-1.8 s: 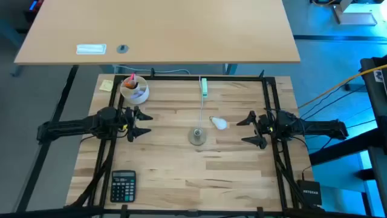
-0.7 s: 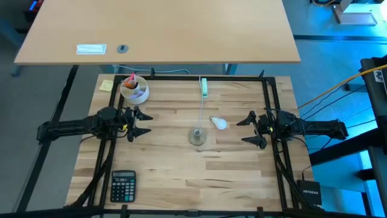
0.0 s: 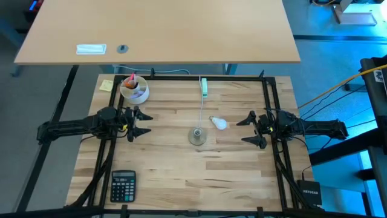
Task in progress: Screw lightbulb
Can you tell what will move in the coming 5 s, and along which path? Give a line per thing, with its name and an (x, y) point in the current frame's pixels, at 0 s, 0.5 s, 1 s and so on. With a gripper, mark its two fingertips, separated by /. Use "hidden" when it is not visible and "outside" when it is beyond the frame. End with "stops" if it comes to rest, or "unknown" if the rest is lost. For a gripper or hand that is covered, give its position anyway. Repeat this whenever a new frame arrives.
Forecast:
robot's left gripper: (153, 120)/(152, 130) (152, 115)/(150, 125) (152, 113)/(150, 122) (152, 111)/(152, 120) (165, 108)/(166, 120) (180, 118)/(180, 129) (192, 128)/(192, 140) (196, 130)/(196, 142) (199, 131)/(199, 141) stops
robot's right gripper: (241, 139)/(236, 126) (239, 132)/(237, 120) (237, 124)/(238, 112) (236, 123)/(237, 111) (229, 121)/(232, 108) (229, 130)/(228, 119) (226, 128)/(227, 118) (224, 125)/(228, 113) (222, 128)/(225, 115) (221, 130)/(225, 118) (217, 127)/(222, 115)

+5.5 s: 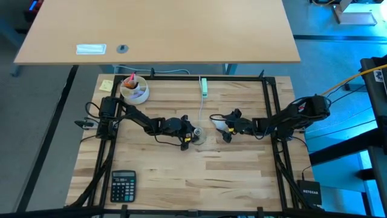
white light bulb: (219, 123) (219, 123) (218, 122) (216, 123) (213, 124) (209, 126) (208, 126) (208, 127) (208, 127) (209, 124) (210, 114)
robot's left gripper: (199, 132)/(199, 139) (198, 132)/(199, 139) (199, 132)/(199, 139) (196, 130)/(196, 138) (192, 120)/(192, 129) (198, 120)/(198, 129) (203, 121)/(203, 131) (203, 125)/(202, 129) (203, 125)/(202, 129) (203, 125)/(203, 129) (204, 120)/(203, 124)
robot's right gripper: (216, 128)/(221, 117) (216, 128)/(221, 117) (216, 126)/(220, 118) (216, 126)/(218, 117) (213, 128)/(214, 119) (209, 131)/(210, 122) (209, 131)/(209, 122) (208, 131)/(208, 121) (208, 132)/(208, 121) (219, 123)/(220, 108) (225, 121)/(227, 109)

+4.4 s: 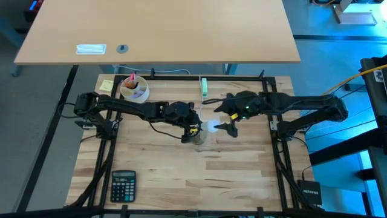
white light bulb: (209, 126) (210, 116) (211, 108) (211, 110) (212, 110) (210, 112) (204, 120) (200, 125) stops
robot's left gripper: (203, 125)/(203, 129) (203, 122)/(202, 126) (207, 109)/(207, 114) (208, 111)/(208, 115) (208, 111)/(208, 116) (206, 112)/(206, 119) (193, 118)/(193, 126) (189, 116)/(189, 122) (188, 112)/(189, 118) stops
robot's right gripper: (214, 126)/(214, 112) (228, 123)/(229, 111) (224, 115)/(224, 101) (210, 115)/(210, 100) (208, 116)/(207, 101) (206, 115)/(206, 103) (195, 126)/(195, 116) (195, 126)/(196, 117) (193, 129)/(193, 119) stops

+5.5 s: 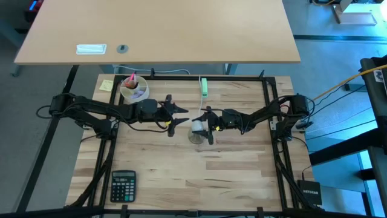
round metal lamp socket with cord: (197, 135) (197, 135) (197, 135) (197, 135) (197, 135) (197, 135) (197, 135) (197, 135) (197, 135) (196, 137) (192, 144)
robot's left gripper: (189, 112)/(190, 119) (185, 117)/(186, 123) (186, 123)/(188, 128) (188, 130)/(189, 135) (192, 133)/(192, 138) (192, 134)/(192, 139) (193, 134)/(193, 138) (195, 130)/(196, 139) (200, 130)/(201, 138) (200, 130)/(201, 136) (199, 139)/(197, 146)
robot's right gripper: (191, 131)/(191, 121) (191, 130)/(191, 121) (191, 130)/(191, 121) (191, 131)/(191, 121) (191, 131)/(191, 121) (191, 127)/(192, 118) (191, 129)/(193, 120) (191, 129)/(193, 120) (191, 130)/(193, 120) (191, 130)/(193, 120) (195, 140)/(191, 129)

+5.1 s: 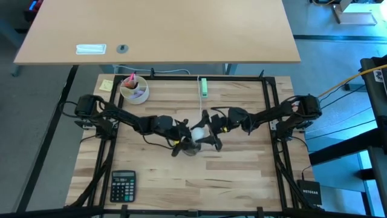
white light bulb: (197, 134) (197, 139) (198, 137) (197, 133) (196, 127) (196, 121) (195, 119) (196, 123) (198, 123) stops
round metal lamp socket with cord: (192, 146) (192, 150) (192, 151) (194, 147) (193, 140) (191, 134) (192, 131) (196, 132) stops
robot's left gripper: (198, 141)/(196, 148) (199, 145)/(197, 151) (199, 145)/(196, 152) (200, 139)/(199, 145) (196, 128)/(197, 134) (195, 123)/(197, 130) (196, 121)/(198, 127) (200, 125)/(202, 131) stops
robot's right gripper: (195, 142)/(190, 132) (194, 144)/(189, 134) (197, 145)/(190, 135) (192, 139)/(188, 128) (187, 127)/(188, 117) (188, 121)/(191, 112) (188, 125)/(190, 115) (192, 128)/(193, 118) (192, 129)/(193, 119) (193, 131)/(194, 119) (201, 132)/(201, 119)

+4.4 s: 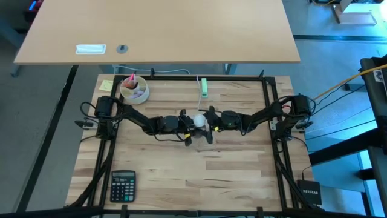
white light bulb: (199, 122) (199, 124) (199, 129) (198, 140) (197, 140) (197, 140) (196, 140) (196, 138) (196, 135) (196, 133) (196, 127)
round metal lamp socket with cord: (198, 130) (198, 132) (199, 140) (198, 154) (198, 154) (198, 153) (197, 153) (197, 152) (198, 150) (198, 148) (197, 142)
robot's left gripper: (201, 123)/(202, 129) (201, 123)/(203, 129) (202, 137)/(201, 143) (203, 149)/(201, 155) (203, 149)/(200, 155) (203, 149)/(200, 155) (203, 148)/(200, 155) (202, 146)/(200, 153) (203, 144)/(200, 151) (203, 142)/(201, 148) (203, 137)/(202, 144)
robot's right gripper: (193, 130)/(194, 119) (199, 132)/(200, 119) (210, 134)/(207, 121) (207, 139)/(200, 125) (200, 137)/(193, 124) (199, 133)/(192, 120) (199, 134)/(192, 121) (201, 138)/(193, 125) (199, 141)/(191, 129) (197, 140)/(190, 128) (194, 137)/(190, 127)

